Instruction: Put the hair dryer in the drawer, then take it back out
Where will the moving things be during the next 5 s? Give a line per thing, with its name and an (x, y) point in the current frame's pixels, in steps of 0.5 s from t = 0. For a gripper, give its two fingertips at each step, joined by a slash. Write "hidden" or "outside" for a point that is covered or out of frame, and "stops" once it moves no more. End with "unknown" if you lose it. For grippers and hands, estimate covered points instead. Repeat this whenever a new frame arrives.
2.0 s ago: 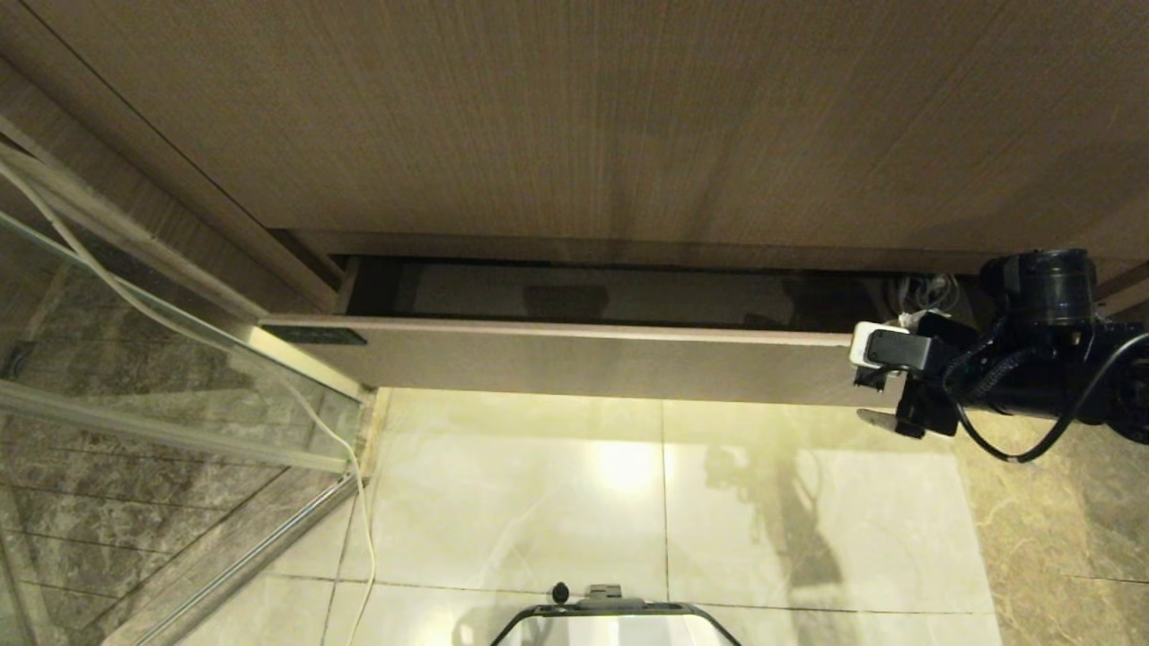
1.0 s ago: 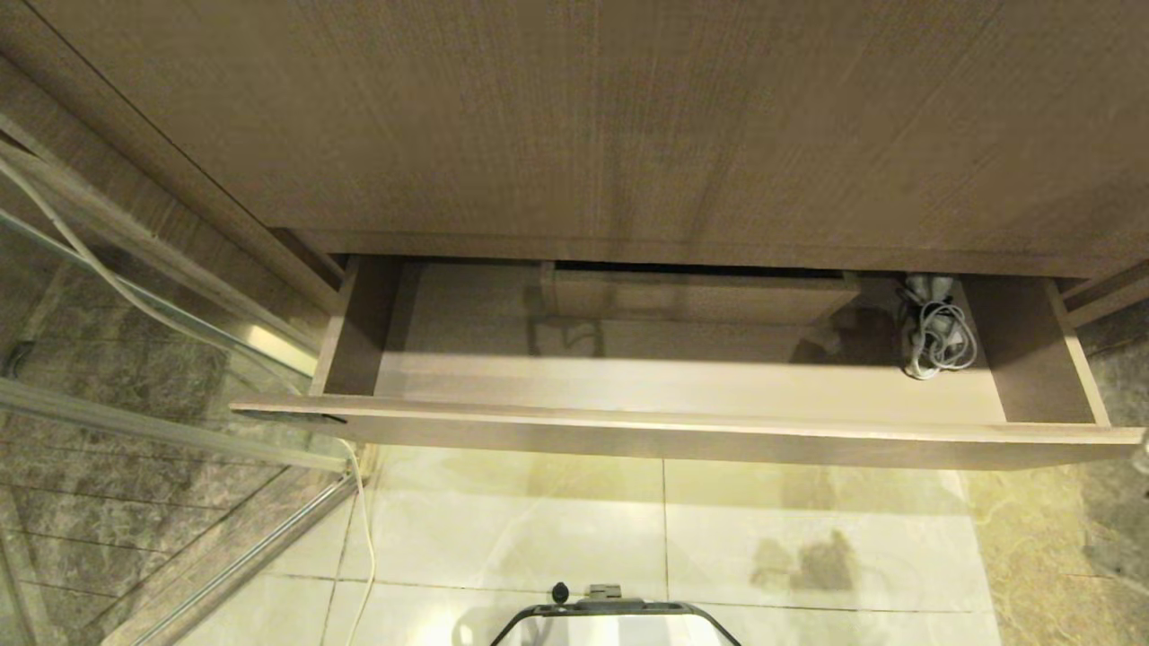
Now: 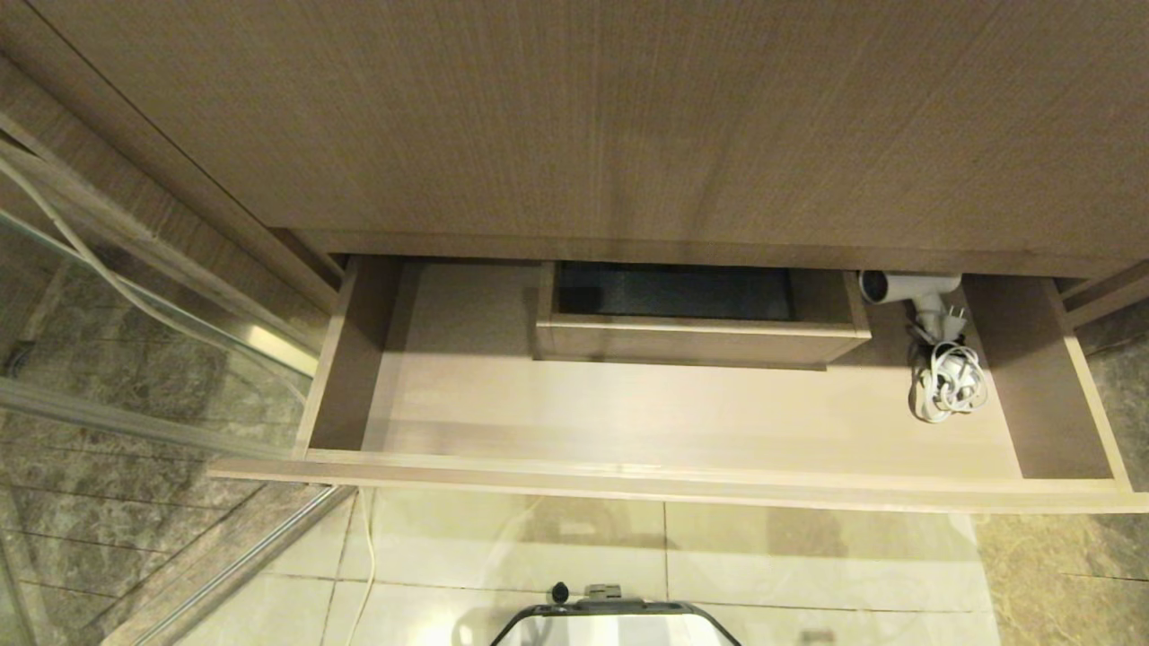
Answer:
wooden drawer: (680, 346) (684, 377) (687, 408) (689, 433) stops
white hair dryer with cord: (934, 325) (939, 345) (944, 365) (948, 381) stops
robot's right gripper: outside outside outside outside outside (1070, 414)/(1104, 409) (987, 416)/(1054, 406) (938, 404)/(1005, 394) (933, 404)/(1001, 392) (913, 402)/(976, 391) (933, 394)/(961, 388)

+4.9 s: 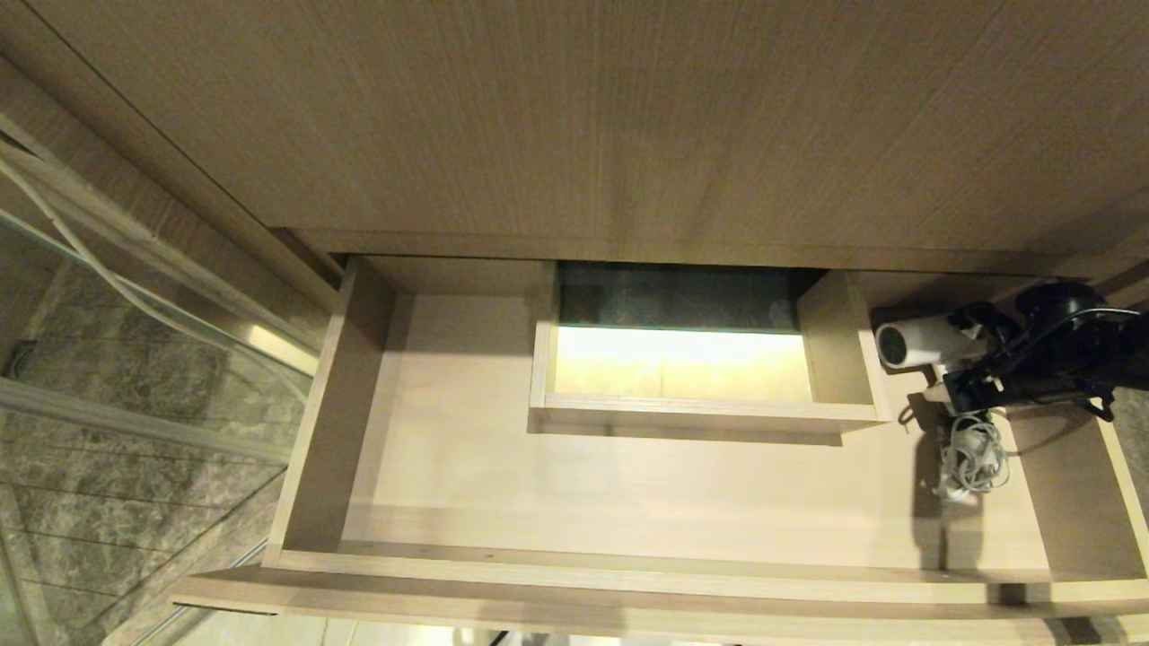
white hair dryer with cord: (950, 380) (972, 379) (1020, 378) (1074, 384) (1145, 422) (1147, 442) (1147, 462) (1147, 481) (1147, 496) (1147, 510) (1147, 523)
robot's right gripper: (930, 395)/(961, 389) (954, 378)/(982, 372) (995, 376)/(1026, 369) (1069, 388)/(1110, 378) outside outside outside outside outside outside outside

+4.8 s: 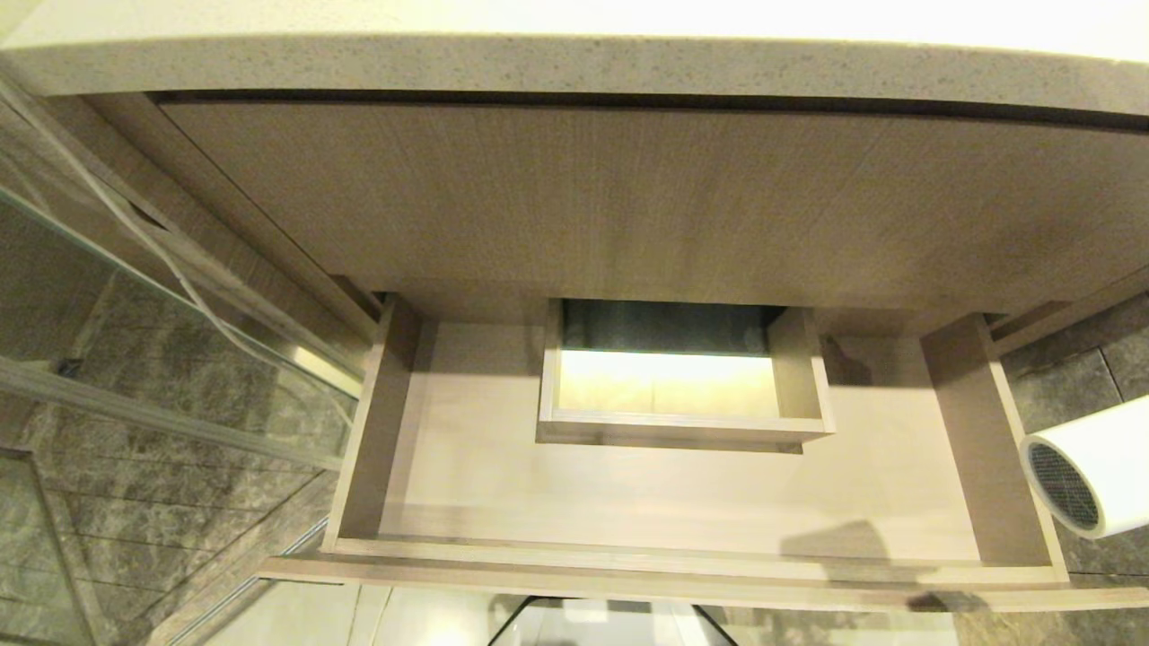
wooden drawer: (679, 449) (672, 457) (667, 461) (662, 464) (659, 466) (659, 467) (659, 468) (654, 468) (587, 469) (567, 470) (621, 475)
white hair dryer with cord: (1147, 519) (1147, 529) (1147, 535) (1147, 539) (1147, 540) (1147, 543) stops

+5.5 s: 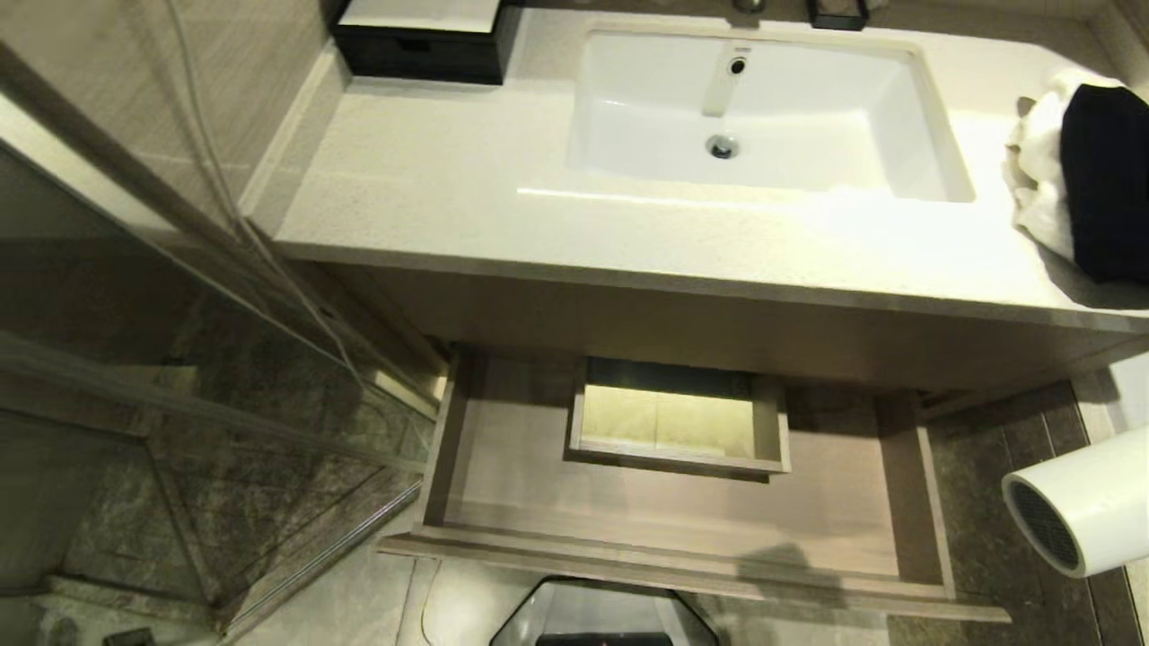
wooden drawer: (679, 479) (691, 487) (703, 496) (711, 522) (717, 560) (718, 575) stops
white hair dryer with cord: (1147, 553) (1147, 550) (1147, 548) (1147, 546) (1144, 544) (1128, 459) (1007, 324) (833, 264) (745, 257) (681, 260) (623, 264)
robot's right gripper: outside outside outside outside outside outside (1008, 345)/(1037, 311) (810, 263)/(831, 236) (707, 272)/(726, 246) (642, 276)/(661, 249) (608, 276)/(629, 250)

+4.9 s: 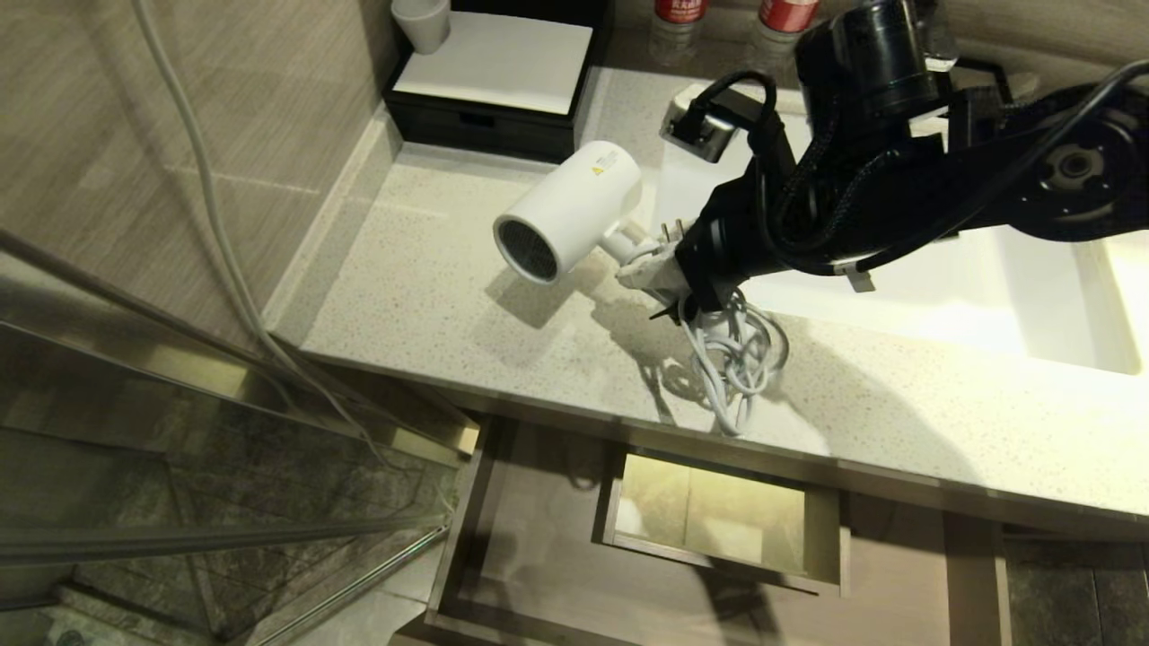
white hair dryer with cord: (625, 262) (611, 277) (606, 289) (610, 297) stops
robot's right gripper: (610, 274)/(630, 247) (591, 289)/(612, 264) (592, 301)/(613, 275) (596, 311)/(617, 286) (584, 324)/(627, 274) (636, 312)/(690, 253) (732, 293)/(797, 237) (939, 329)/(988, 296) (1144, 434)/(1147, 432) outside outside

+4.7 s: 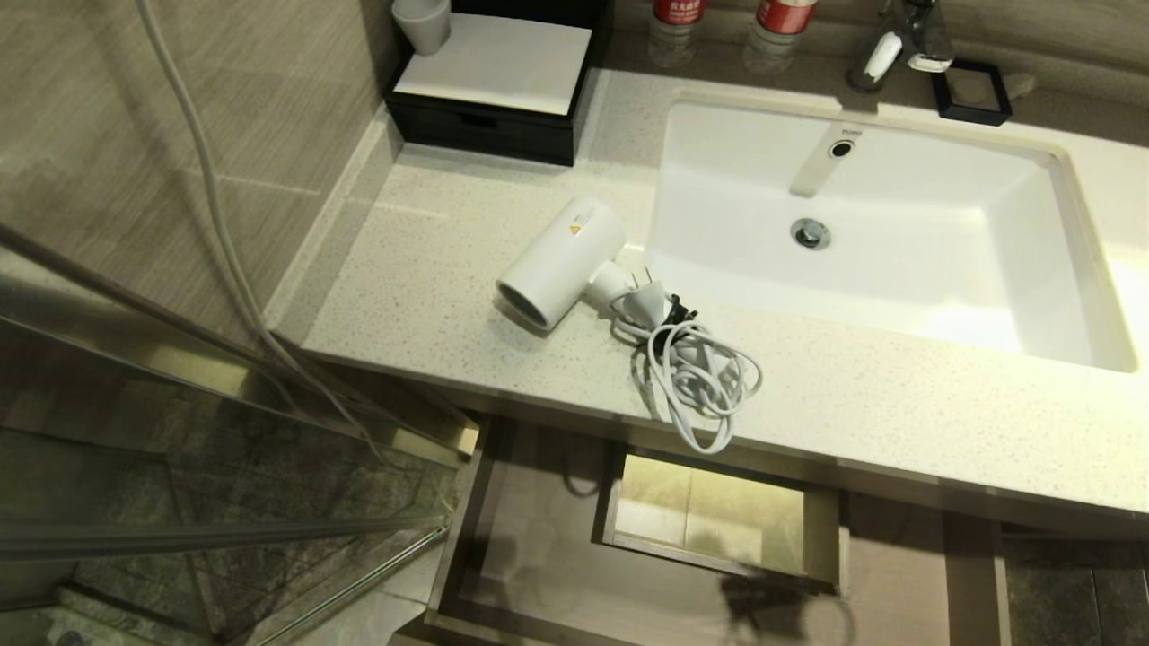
wooden drawer: (718, 576) (718, 576) (718, 576) (719, 576) (720, 577) (722, 578) (719, 560) (716, 539) (712, 500) (709, 466) (711, 455)
white hair dryer with cord: (610, 300) (610, 300) (610, 300) (611, 298) (611, 295) (612, 291) (610, 263) (608, 231) (604, 176) (602, 125) (603, 97)

